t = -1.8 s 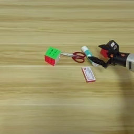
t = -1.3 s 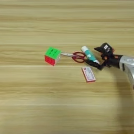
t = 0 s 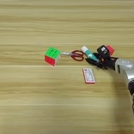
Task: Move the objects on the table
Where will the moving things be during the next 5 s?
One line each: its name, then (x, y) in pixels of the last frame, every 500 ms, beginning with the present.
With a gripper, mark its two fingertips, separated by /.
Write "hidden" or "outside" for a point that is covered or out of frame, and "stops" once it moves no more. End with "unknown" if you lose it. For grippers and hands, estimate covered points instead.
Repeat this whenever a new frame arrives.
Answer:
white and teal glue stick: (91, 56) (90, 51) (88, 44) (80, 42) (69, 52) (62, 66) (59, 74) (58, 79) (58, 80) stops
black robot gripper: (85, 59)/(93, 53) (85, 53)/(91, 48) (83, 46)/(90, 41) (75, 45)/(81, 39) (65, 57)/(68, 48) (58, 71)/(60, 62) (56, 79)/(57, 70) (55, 84)/(56, 75) (55, 85)/(56, 76) (55, 87)/(55, 74) (55, 90)/(55, 72)

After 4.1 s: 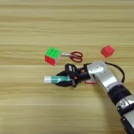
black robot gripper: (55, 85)/(56, 76) (55, 87)/(55, 74) (55, 90)/(54, 72) (55, 90)/(54, 71) (54, 89)/(54, 69) (52, 82)/(52, 61) (48, 70)/(52, 49) (46, 60)/(53, 42) (47, 59)/(54, 44) (48, 59)/(54, 46) (47, 58)/(53, 48)

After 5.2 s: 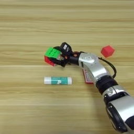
Rubik's cube: (53, 57) (53, 49) (59, 42) (67, 37) (74, 37) (79, 40) (81, 41) stops
black robot gripper: (47, 58)/(53, 48) (48, 50)/(54, 40) (54, 42)/(61, 34) (62, 36)/(71, 29) (69, 36)/(78, 30) (74, 39)/(83, 33) (75, 40)/(84, 34) (73, 40)/(87, 33) (72, 39)/(88, 31) (71, 35)/(87, 27) (77, 28)/(93, 20)

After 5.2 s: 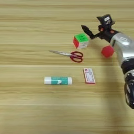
red block: (108, 51) (108, 51) (108, 51) (108, 51) (108, 51) (108, 51) (108, 51) (108, 51) (108, 51) (109, 50) (103, 41)
black robot gripper: (81, 25)/(97, 17) (102, 18)/(118, 9) (101, 35)/(115, 27) (101, 44)/(115, 35) (100, 48)/(113, 39) (98, 51)/(112, 43) (99, 54)/(113, 46) (98, 55)/(113, 47) (101, 54)/(112, 48) (103, 53)/(112, 48) (98, 44)/(107, 39)

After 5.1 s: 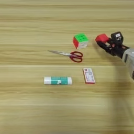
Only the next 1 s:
red block: (102, 39) (86, 27) (59, 37)
black robot gripper: (97, 41)/(106, 37) (80, 30)/(90, 24) (55, 42)/(62, 33)

